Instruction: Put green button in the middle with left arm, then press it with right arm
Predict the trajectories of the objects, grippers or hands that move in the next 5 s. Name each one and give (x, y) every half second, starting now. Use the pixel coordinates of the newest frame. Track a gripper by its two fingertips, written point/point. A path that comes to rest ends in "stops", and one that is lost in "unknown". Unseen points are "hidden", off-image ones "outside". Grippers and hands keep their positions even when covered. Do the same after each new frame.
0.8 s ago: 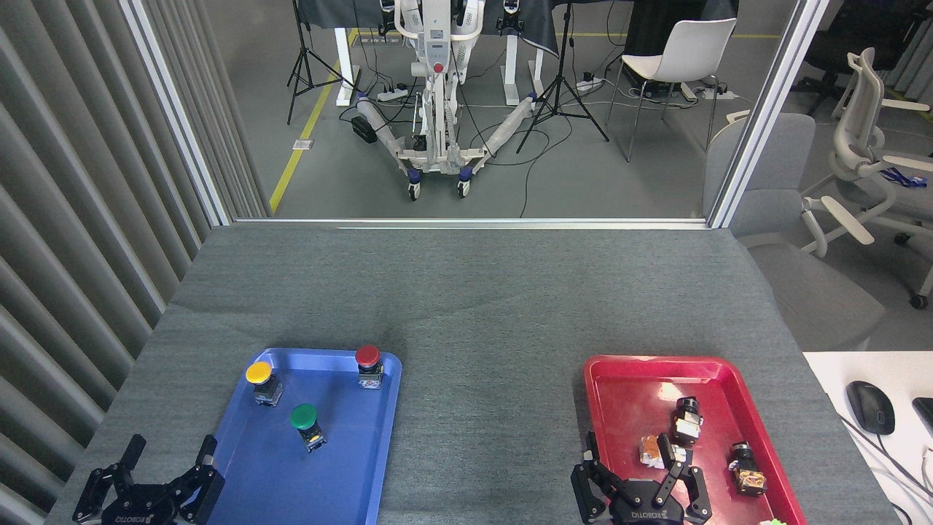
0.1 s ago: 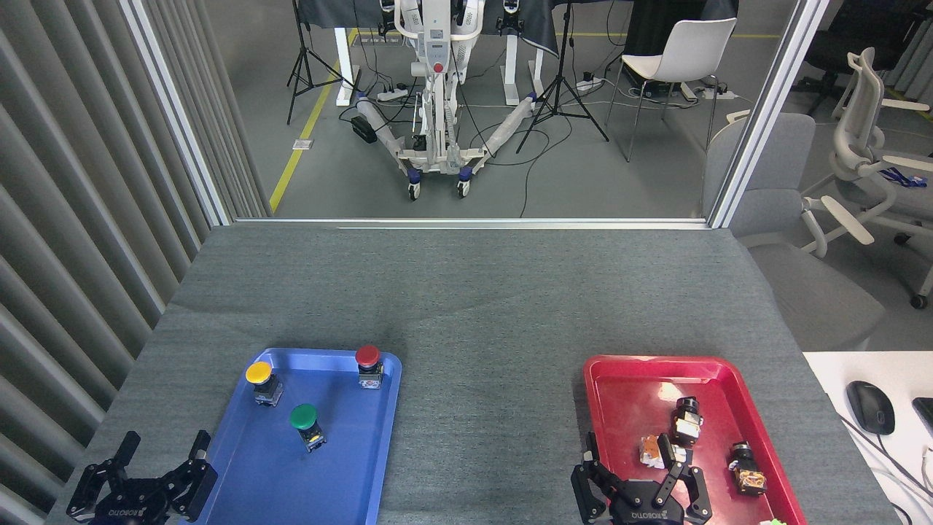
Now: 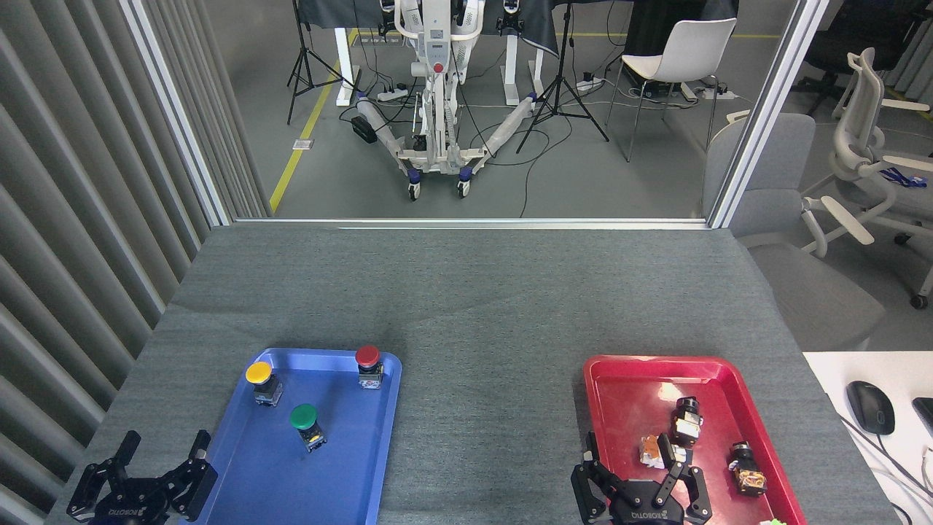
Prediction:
robot's left gripper: (136, 427)/(200, 425) (139, 423)/(203, 423) (139, 423)/(203, 423) (139, 425)/(203, 424) (140, 425)/(204, 425) (139, 428)/(203, 428) (139, 424)/(203, 424) (139, 426)/(202, 426) (138, 427)/(202, 426) (160, 429)/(221, 433) (272, 427)/(325, 444)

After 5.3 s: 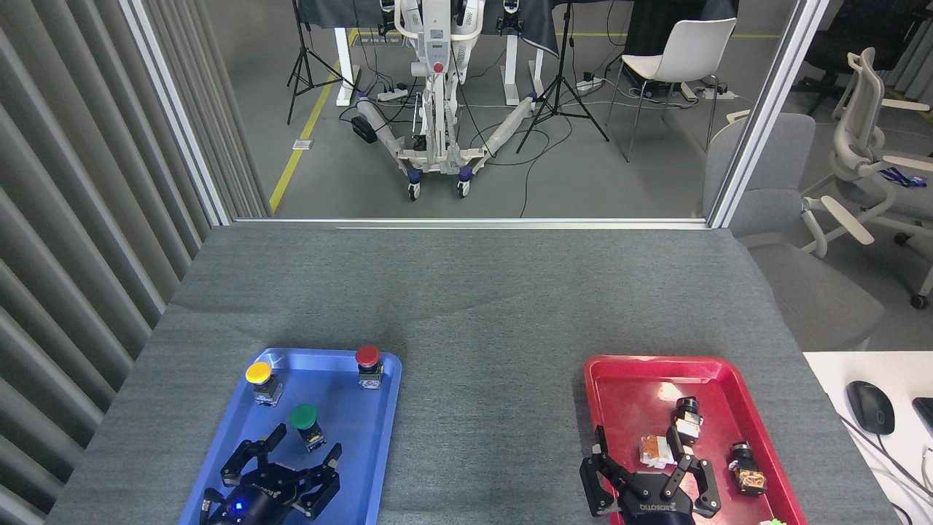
green push button: (308, 427) (308, 427) (338, 420) (447, 399) (500, 420) (503, 435) (504, 435) stops
robot's left gripper: (287, 422)/(337, 439) (304, 414)/(338, 423) (333, 411)/(333, 411) (474, 390)/(474, 390) (511, 416)/(511, 416) (489, 408)/(529, 444) (471, 405)/(514, 445) (229, 404)/(291, 414) (170, 412)/(235, 411) (172, 414)/(235, 413) (163, 406)/(223, 402)
robot's right gripper: (666, 428)/(600, 428) (665, 420)/(599, 422) (674, 423)/(608, 425) (658, 416)/(593, 417) (653, 415)/(588, 417) (635, 411)/(571, 415) (615, 406)/(555, 410) (556, 389)/(538, 391) (506, 393)/(500, 394) (492, 416)/(484, 418) (501, 418)/(492, 420)

